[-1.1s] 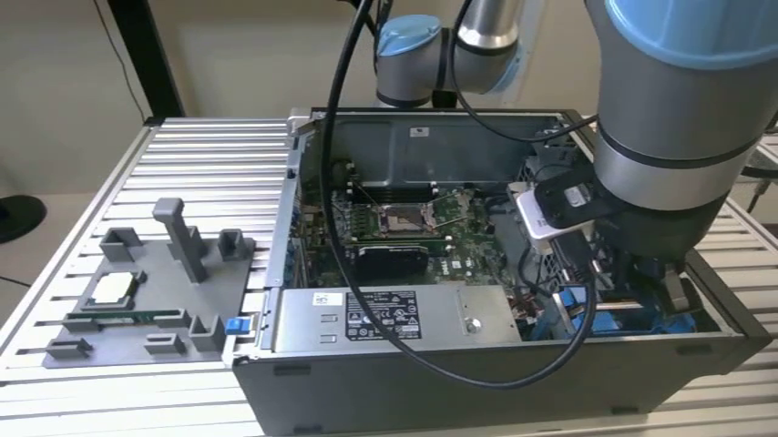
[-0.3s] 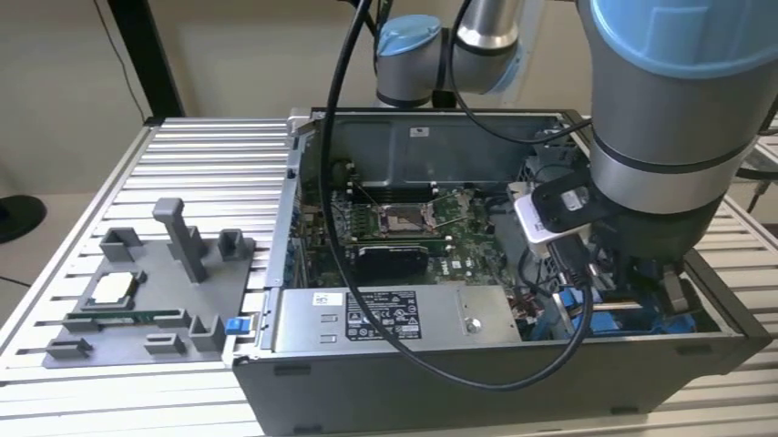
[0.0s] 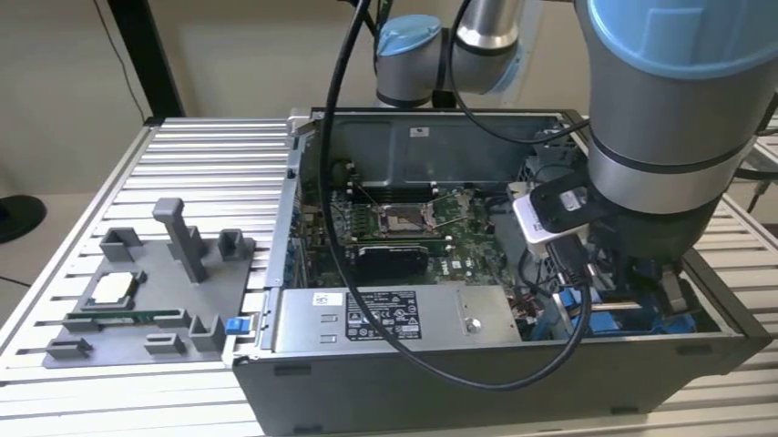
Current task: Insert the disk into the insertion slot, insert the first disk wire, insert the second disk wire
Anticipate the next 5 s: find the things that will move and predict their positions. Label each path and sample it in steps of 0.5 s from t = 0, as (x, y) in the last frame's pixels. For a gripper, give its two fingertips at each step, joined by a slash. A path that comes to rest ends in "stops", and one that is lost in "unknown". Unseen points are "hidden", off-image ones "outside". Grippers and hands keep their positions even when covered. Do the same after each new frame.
gripper: (625, 284)/(625, 284) (624, 285)/(624, 285) (624, 284)/(624, 284) (624, 284)/(624, 284) (624, 283)/(624, 283) (625, 282)/(625, 282) (625, 282)/(625, 282) (624, 281)/(624, 281) (622, 285)/(622, 285) (604, 242)/(647, 319) (613, 226)/(660, 305)

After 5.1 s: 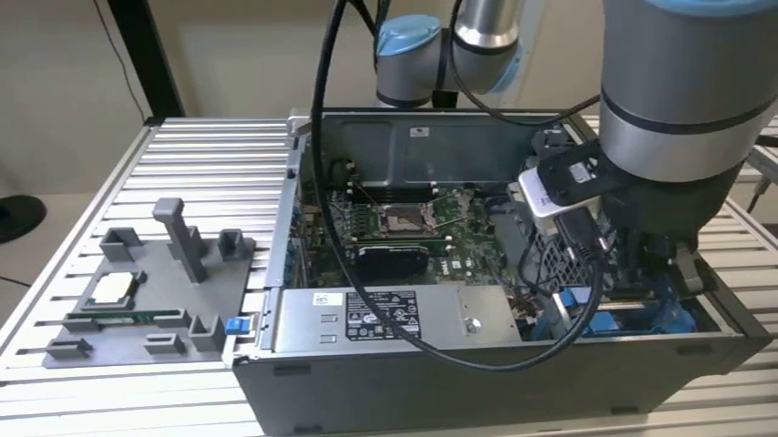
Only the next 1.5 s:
gripper: (615, 223)/(663, 302) (626, 206)/(678, 286) (635, 191)/(690, 272) (635, 191)/(691, 272)

